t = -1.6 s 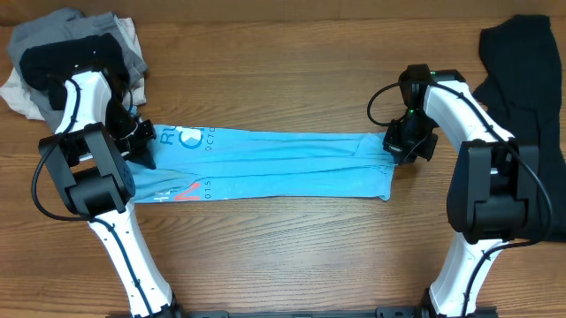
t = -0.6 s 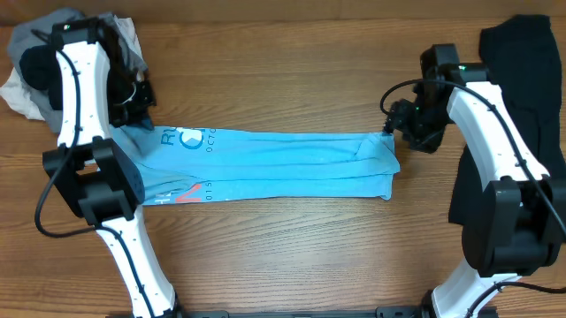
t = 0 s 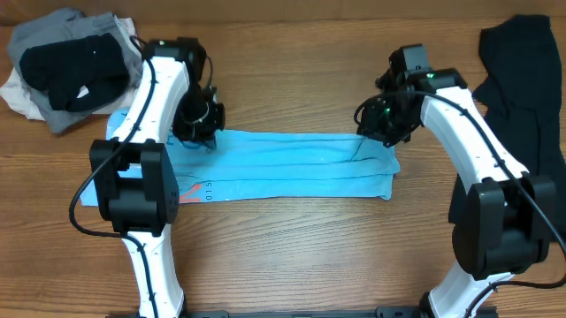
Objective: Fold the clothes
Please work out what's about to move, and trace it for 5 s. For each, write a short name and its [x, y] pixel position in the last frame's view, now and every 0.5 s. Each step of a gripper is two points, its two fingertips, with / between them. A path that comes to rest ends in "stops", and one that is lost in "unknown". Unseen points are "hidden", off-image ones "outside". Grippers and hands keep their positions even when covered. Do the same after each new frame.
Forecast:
light blue printed T-shirt: [241, 165] [242, 166] [243, 166] [248, 162] [249, 161] [249, 161] [250, 161] [254, 161] [271, 163] [283, 162] [283, 162]
robot's left gripper: [214, 149]/[214, 149] [215, 170]/[217, 170] [213, 169]/[222, 167] [202, 152]/[229, 144] [183, 136]/[206, 132] [155, 148]/[155, 148] [143, 164]/[143, 164] [148, 173]/[150, 172] [165, 170]/[166, 170] [175, 151]/[177, 150] [147, 149]/[187, 135]
robot's right gripper: [359, 135]/[367, 137] [360, 164]/[360, 164] [386, 172]/[386, 173] [433, 165]/[433, 165] [452, 153]/[452, 153] [388, 148]/[389, 149] [385, 161]/[386, 162] [399, 161]/[399, 161] [423, 161]/[423, 161] [445, 149]/[450, 153] [455, 132]/[490, 161]

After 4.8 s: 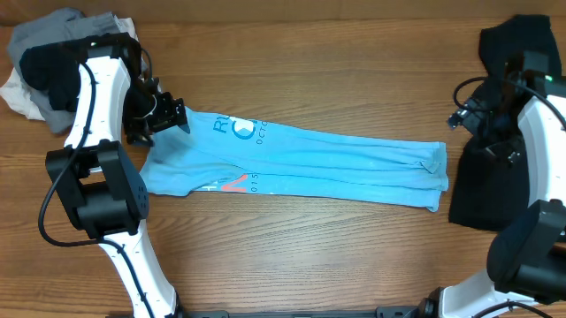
light blue printed T-shirt: [283, 162] [283, 162] [283, 162] [284, 161] [292, 160] [295, 160] [279, 158] stops
robot's right gripper: [453, 130]/[488, 160] [431, 146]/[462, 171] [419, 159]/[449, 183] [417, 169]/[433, 183] [435, 182]/[435, 183] [444, 164]/[444, 164] [398, 162]/[399, 162] [381, 163]/[383, 164] [360, 162]/[379, 170] [420, 144]/[423, 146] [404, 161]/[404, 161]

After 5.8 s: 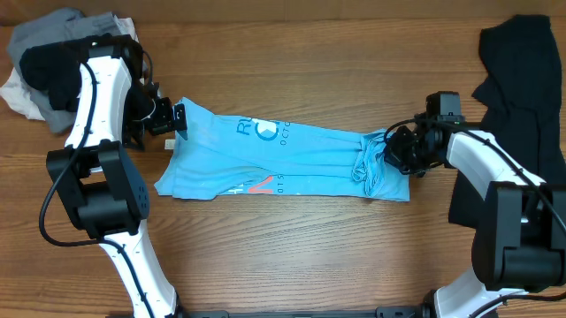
light blue printed T-shirt: [277, 158] [277, 158] [277, 158] [277, 158] [277, 158] [277, 158] [277, 158] [278, 158] [286, 158] [294, 158] [301, 158]
robot's right gripper: [383, 157]/[383, 157] [351, 151]/[351, 151] [388, 138]/[390, 139] [383, 167]/[384, 168] [361, 177]/[361, 177] [368, 164]/[384, 172] [414, 135]/[449, 158] [382, 151]/[411, 170] [382, 167]/[382, 167] [397, 171]/[398, 171] [411, 157]/[412, 157]

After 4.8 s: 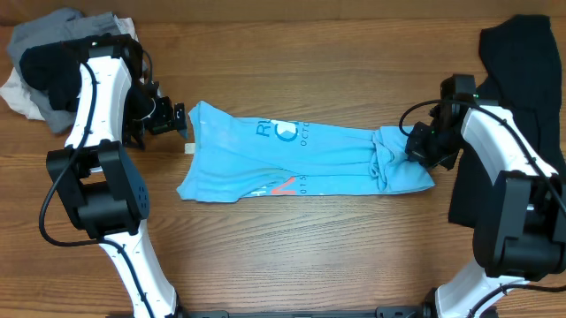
light blue printed T-shirt: [298, 158] [292, 158] [281, 157] stops
robot's left gripper: [146, 149]/[186, 137] [146, 149]/[186, 137] [146, 149]/[186, 137] [146, 149]/[186, 138] [146, 149]/[186, 138] [146, 150]/[186, 138] [146, 149]/[186, 138] [146, 149]/[186, 137] [146, 148]/[186, 136] [146, 147]/[186, 135] [164, 134]/[199, 123]
robot's right gripper: [411, 160]/[412, 160] [391, 154]/[392, 154] [358, 157]/[360, 157] [319, 154]/[340, 158] [357, 137]/[362, 138] [327, 171]/[328, 171] [325, 167]/[326, 167] [320, 136]/[323, 137] [317, 144]/[320, 145] [325, 117]/[347, 124] [344, 108]/[380, 120]

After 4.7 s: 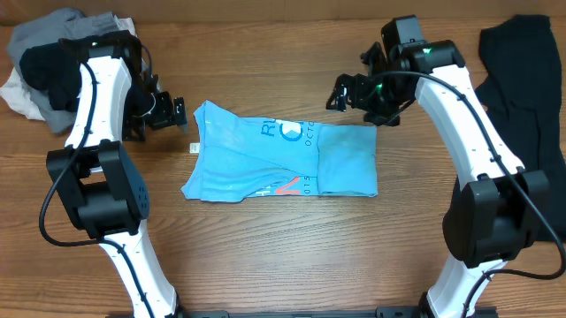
light blue printed T-shirt: [279, 157] [279, 157] [279, 157] [279, 157] [282, 158] [270, 159] [235, 159] [224, 155] [241, 152] [255, 152] [261, 152]
robot's left gripper: [146, 140]/[186, 128] [172, 142]/[203, 129] [173, 147]/[202, 134] [197, 148]/[226, 139] [221, 146]/[233, 143] [222, 150]/[223, 149] [157, 157]/[157, 157] [166, 123]/[166, 123] [228, 124]/[229, 124] [265, 128]/[265, 128] [277, 134]/[289, 135]
robot's right gripper: [331, 108]/[367, 119] [347, 107]/[384, 119] [348, 106]/[385, 117] [349, 106]/[386, 118] [349, 107]/[386, 119] [350, 110]/[387, 121] [352, 115]/[390, 126] [344, 136]/[378, 146] [327, 158]/[343, 164] [301, 166]/[312, 170] [301, 165]/[312, 169]

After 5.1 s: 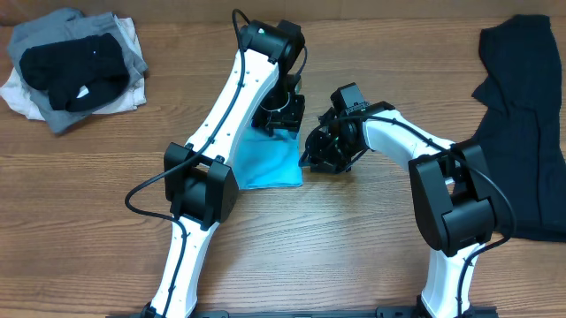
light blue printed T-shirt: [262, 152] [264, 148] [264, 148] [264, 148] [264, 148] [265, 149] [267, 155] [269, 161] stops
robot's left gripper: [272, 135]/[294, 136] [271, 124]/[291, 125] [204, 122]/[223, 117] [225, 146]/[248, 140] [241, 149]/[247, 147] [256, 147]/[257, 147] [281, 163]/[300, 161] [279, 144]/[298, 143] [187, 131]/[215, 117] [210, 149]/[235, 136] [237, 147]/[259, 139]
robot's right gripper: [301, 165]/[312, 169] [313, 162]/[328, 170] [347, 147]/[364, 158] [346, 145]/[364, 156] [346, 144]/[364, 155] [346, 143]/[364, 154] [344, 141]/[365, 153] stops

